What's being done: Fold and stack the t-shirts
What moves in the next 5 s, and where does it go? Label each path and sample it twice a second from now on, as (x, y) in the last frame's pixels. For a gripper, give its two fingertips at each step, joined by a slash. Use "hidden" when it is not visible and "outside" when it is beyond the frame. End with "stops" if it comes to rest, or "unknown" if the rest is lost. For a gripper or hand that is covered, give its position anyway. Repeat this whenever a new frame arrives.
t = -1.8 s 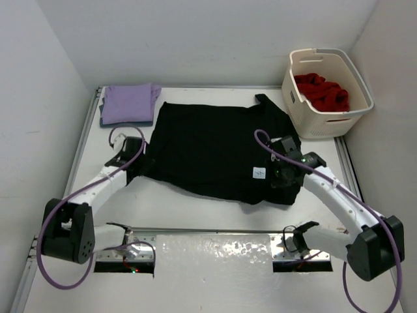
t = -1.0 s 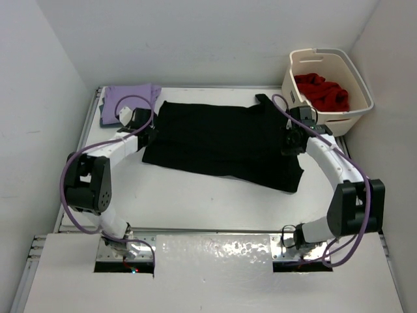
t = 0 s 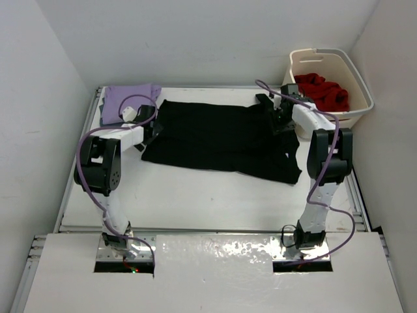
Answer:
robot's left gripper: (142, 145)/(155, 132) (139, 137)/(155, 122) (139, 152)/(156, 138) (139, 151)/(157, 137) (155, 150)/(173, 139) stops
robot's right gripper: (275, 134)/(283, 132) (254, 144)/(274, 140) (238, 152)/(256, 152) (229, 124)/(248, 121) (255, 153)/(276, 151) (275, 168)/(296, 170) (280, 170)/(288, 171) (285, 166)/(287, 166) (290, 151)/(291, 151) (289, 168)/(300, 166) (262, 150)/(283, 149)

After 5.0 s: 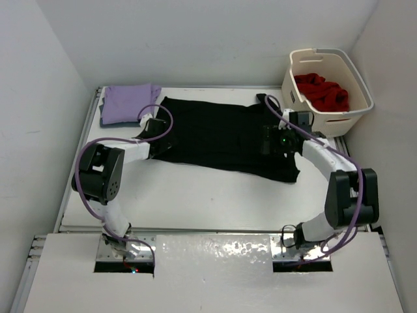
black t-shirt: (227, 137) (225, 141) (224, 166) stops
robot's left gripper: (154, 152)/(173, 142) (152, 159)/(170, 149) (146, 192)/(165, 180) (137, 144)/(155, 130) (150, 150)/(169, 140) (156, 170)/(174, 159) (153, 160)/(171, 150) (152, 123)/(172, 116) (154, 115)/(171, 113) (160, 123)/(166, 122) (162, 124)/(163, 124)
robot's right gripper: (262, 150)/(283, 149) (257, 162)/(276, 164) (264, 191)/(285, 193) (261, 140)/(282, 142) (255, 135)/(276, 136) (256, 138)/(276, 139) (257, 139)/(278, 140) (257, 128)/(278, 128) (257, 130)/(278, 130) (257, 131)/(278, 131) (255, 122)/(276, 124)

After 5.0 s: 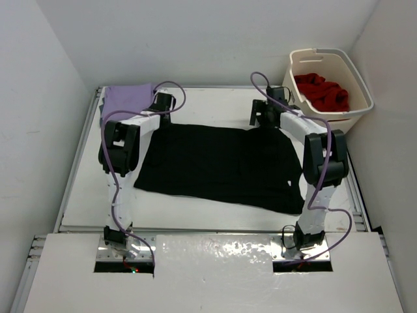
black t-shirt: (223, 164) (223, 164) (223, 164) (222, 164) (220, 169) (218, 174) (219, 178) (220, 181) stops
robot's left gripper: (162, 124)/(163, 124) (161, 122)/(162, 122) (161, 121)/(162, 121) (160, 121)/(161, 121) (155, 128)/(156, 128) (148, 126)/(148, 126) (145, 141)/(146, 141) (143, 156)/(144, 156) (129, 159)/(149, 148) (152, 157)/(173, 150) (151, 165)/(172, 158)
robot's right gripper: (254, 123)/(275, 125) (257, 118)/(274, 122) (268, 123)/(268, 123) (279, 131)/(280, 131) (286, 144)/(287, 144) (278, 164)/(279, 164) (274, 174)/(275, 174) (272, 191)/(275, 191) (274, 176)/(292, 178) (269, 182)/(285, 183) (289, 190)/(302, 191)

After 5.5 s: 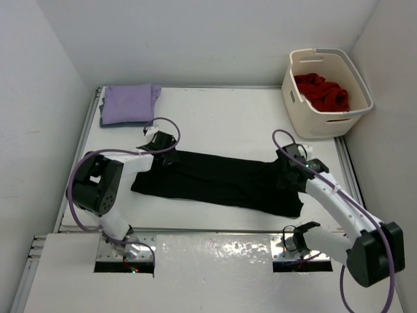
black t-shirt: (219, 182) (218, 183) (217, 179) (216, 172) (216, 167) (216, 166) (215, 162) (219, 147) stops
robot's left gripper: (150, 165)/(171, 159) (150, 165)/(171, 159) (149, 166)/(170, 159) (149, 179)/(169, 170) (188, 202)/(212, 204) (194, 182)/(218, 189) (193, 196)/(214, 205) (205, 189)/(226, 197) (172, 156)/(195, 151) (157, 177)/(177, 168) (157, 177)/(177, 168)
robot's right gripper: (286, 186)/(302, 189) (254, 176)/(276, 178) (261, 182)/(282, 188) (250, 142)/(270, 147) (231, 118)/(249, 116) (230, 127)/(250, 123) (224, 129)/(243, 127) (215, 103)/(232, 105) (223, 101)/(242, 99) (204, 187)/(221, 177) (204, 190)/(213, 186)

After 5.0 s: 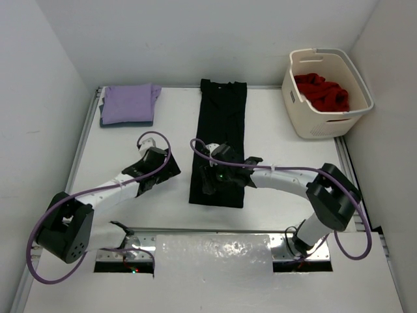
black t-shirt: (220, 145) (219, 146) (219, 147) (221, 147) (221, 147) (221, 147) (221, 145) (221, 139) (221, 132) (221, 125) (220, 122)
robot's left gripper: (157, 177)/(177, 168) (156, 174)/(176, 165) (156, 173)/(176, 164) (158, 174)/(178, 165) (171, 181)/(192, 176) (184, 198)/(201, 197) (195, 204)/(198, 204) (195, 207)/(196, 207) (202, 171)/(203, 170) (207, 131)/(208, 131) (201, 118)/(202, 118)
robot's right gripper: (204, 190)/(213, 186) (202, 193)/(203, 192) (201, 192)/(201, 192) (215, 200)/(221, 199) (223, 196)/(243, 190) (241, 205)/(259, 203) (243, 205)/(247, 205) (245, 208)/(245, 208) (242, 175)/(243, 175) (240, 135)/(241, 136) (240, 124)/(241, 124)

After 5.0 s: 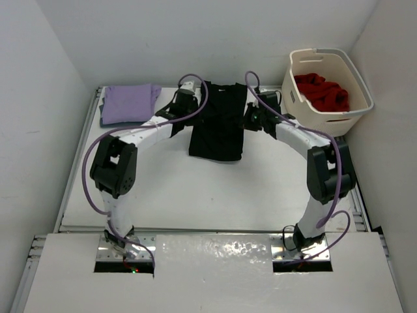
robot's left gripper: (201, 118)/(202, 118) (203, 117)/(204, 117) (201, 117)/(201, 117) (187, 114)/(207, 111) (173, 129)/(194, 124) (184, 129)/(203, 126) (202, 115)/(219, 113) (201, 119)/(217, 116) (198, 118)/(215, 116) (184, 150)/(203, 148) (194, 151)/(200, 150)
robot's right gripper: (240, 125)/(241, 125) (239, 121)/(240, 121) (238, 120)/(243, 121) (230, 114)/(247, 116) (209, 139)/(223, 140) (213, 144)/(226, 147) (213, 119)/(223, 122) (217, 114)/(227, 119) (223, 109)/(236, 110) (241, 150)/(259, 153) (237, 152)/(250, 154)

